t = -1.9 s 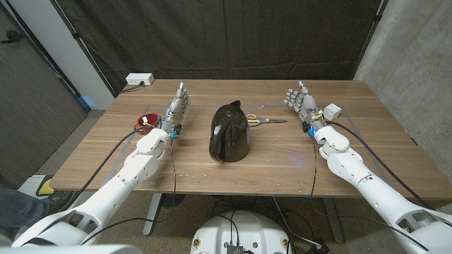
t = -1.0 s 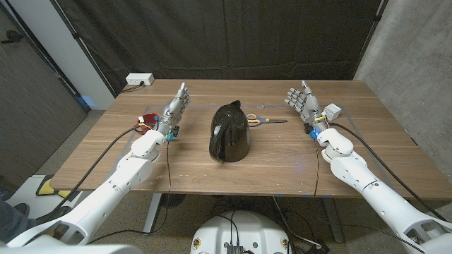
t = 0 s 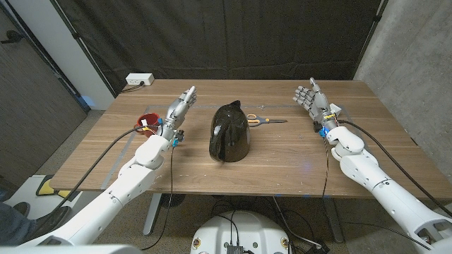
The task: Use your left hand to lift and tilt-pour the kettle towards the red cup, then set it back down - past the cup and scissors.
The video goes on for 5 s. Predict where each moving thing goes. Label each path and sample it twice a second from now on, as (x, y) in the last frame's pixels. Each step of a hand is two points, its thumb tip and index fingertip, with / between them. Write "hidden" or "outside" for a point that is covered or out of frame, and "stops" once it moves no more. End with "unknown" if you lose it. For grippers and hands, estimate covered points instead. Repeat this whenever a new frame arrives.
left robot hand: (194, 87)/(195, 90) (191, 96)/(191, 96) (189, 105)/(189, 102) (188, 114)/(187, 109) (189, 123)/(189, 116) (193, 132)/(193, 123) (203, 140)/(203, 129) (213, 142)/(213, 132) (219, 144)/(219, 133) (222, 144)/(221, 133) (223, 143)/(222, 133)
right robot hand: (311, 78)/(299, 87) (308, 78)/(296, 87) (305, 80)/(294, 88) (303, 83)/(293, 91) (302, 85)/(291, 93) (300, 86)/(290, 94) (299, 87)/(288, 95) (300, 88)/(289, 96) stops

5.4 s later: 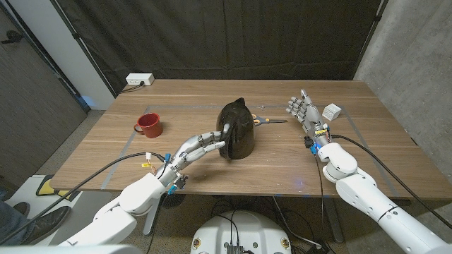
black electric kettle: (235, 130) (236, 129) (236, 128) (237, 131) (237, 128) (238, 126) (238, 126) (237, 124) (233, 123) stops
left robot hand: (225, 143)/(223, 133) (230, 144)/(225, 135) (233, 143)/(227, 135) (233, 139)/(228, 135) (234, 137)/(228, 135) (233, 136)/(227, 135) (233, 136)/(228, 135) (235, 134)/(230, 132) stops

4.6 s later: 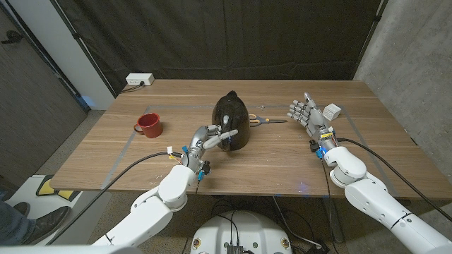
black electric kettle: (230, 122) (230, 122) (228, 120) (225, 117) (222, 114) (212, 110) (199, 111) (187, 114) (175, 117) (163, 121) (143, 128)
left robot hand: (237, 131)/(225, 129) (235, 130)/(224, 129) (230, 126)/(219, 126) (224, 120)/(213, 122) (217, 114)/(207, 117) (206, 109)/(196, 113) (192, 107)/(182, 112) (179, 109)/(170, 115) (168, 111)/(158, 118) (156, 114)/(146, 122) (133, 121)/(126, 131)
right robot hand: (306, 93)/(294, 101) (305, 93)/(293, 101) (305, 93)/(293, 101) (306, 93)/(293, 101) (306, 93)/(293, 101) (305, 92)/(291, 100) (298, 91)/(285, 101) (292, 91)/(279, 100) (289, 89)/(276, 98) (287, 85)/(274, 95) (284, 81)/(270, 91)

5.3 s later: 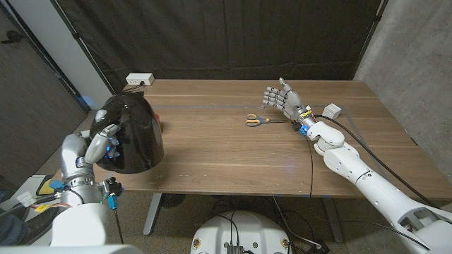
black electric kettle: (127, 133) (115, 139) (112, 141) (110, 142) (107, 140) (103, 136) (101, 134) (105, 128) (107, 123) (106, 122) (109, 127)
left robot hand: (117, 127)/(110, 138) (105, 131)/(98, 141) (102, 130)/(95, 140) (103, 127)/(96, 137) (104, 122)/(97, 132) (103, 116)/(95, 126) (104, 110)/(96, 121) (109, 105)/(102, 115) (113, 98)/(105, 108) (114, 97)/(106, 107) (118, 102)/(109, 111)
right robot hand: (281, 78)/(267, 88) (280, 76)/(266, 86) (281, 77)/(267, 86) (282, 78)/(269, 88) (282, 80)/(269, 91) (281, 82)/(269, 93) (281, 84)/(269, 94) (284, 86)/(271, 96) stops

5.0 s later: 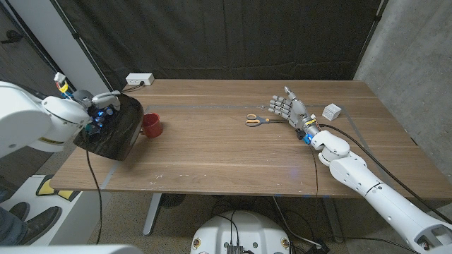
black electric kettle: (109, 127) (108, 124) (106, 122) (105, 120) (104, 119) (103, 118) (102, 118) (101, 118) (99, 118) (106, 116) (115, 112)
left robot hand: (118, 102)/(109, 111) (118, 98)/(109, 108) (118, 95)/(109, 104) (119, 93)/(110, 102) (120, 92)/(110, 101) (120, 91)/(110, 100) (119, 91)/(109, 99) (117, 91)/(107, 99) (116, 90)/(105, 98) (121, 90)/(110, 99) (126, 89)/(115, 98)

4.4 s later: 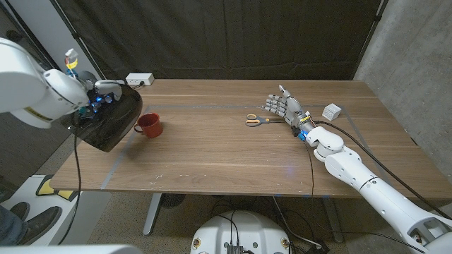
black electric kettle: (104, 117) (113, 113) (125, 108) (140, 102) (162, 100) (184, 102) (201, 109) (217, 115) (221, 122) (226, 130) (225, 130)
left robot hand: (119, 90)/(109, 99) (125, 89)/(114, 98) (133, 88)/(122, 96) (143, 85)/(135, 94) (161, 86)/(153, 95) (178, 91)/(170, 100) (192, 100)/(183, 108) (206, 110)/(198, 117) (212, 119)/(204, 125) (217, 127)/(210, 134) (219, 132)/(213, 138)

